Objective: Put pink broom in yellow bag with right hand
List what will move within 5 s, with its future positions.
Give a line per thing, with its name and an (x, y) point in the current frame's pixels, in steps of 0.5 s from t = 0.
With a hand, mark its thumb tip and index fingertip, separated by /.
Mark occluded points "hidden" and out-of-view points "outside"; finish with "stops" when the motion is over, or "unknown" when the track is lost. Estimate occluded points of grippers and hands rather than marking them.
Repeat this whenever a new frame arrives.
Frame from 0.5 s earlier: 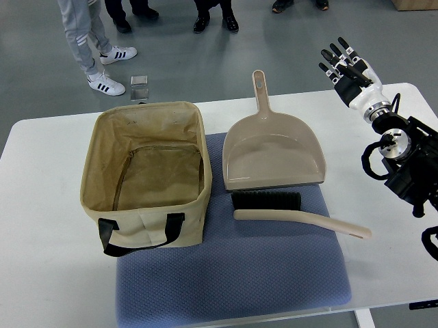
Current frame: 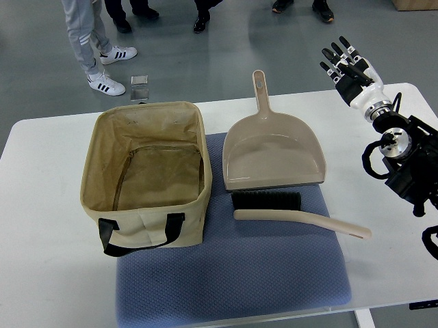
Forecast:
black and white robot right hand: (339, 66)/(341, 38) (339, 65)/(341, 36) (339, 64)/(341, 34) (322, 93)/(322, 50) (359, 186)/(311, 144) (360, 224)/(307, 182) (345, 241)/(297, 195) (341, 241)/(295, 195) (344, 239)/(298, 194) (345, 241)/(300, 196) (333, 238)/(299, 201)

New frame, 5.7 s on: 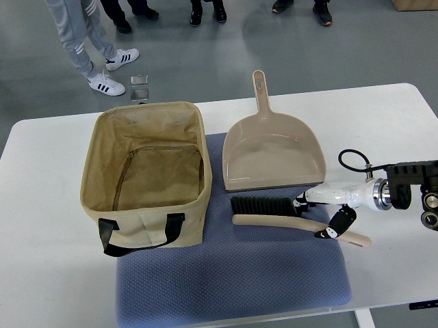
pink hand broom with black bristles: (295, 220) (296, 222) (300, 211) (311, 175) (313, 98) (235, 77) (169, 124) (158, 161) (161, 169) stops
black and white robot right hand: (315, 235)/(296, 208) (310, 229)/(296, 209) (316, 212)/(303, 196) (334, 173)/(322, 157) (339, 97)/(327, 80) (262, 71)/(247, 55) (194, 114)/(177, 102) (184, 148)/(156, 133) (198, 133)/(162, 100) (231, 105)/(203, 61) (281, 87)/(273, 49)

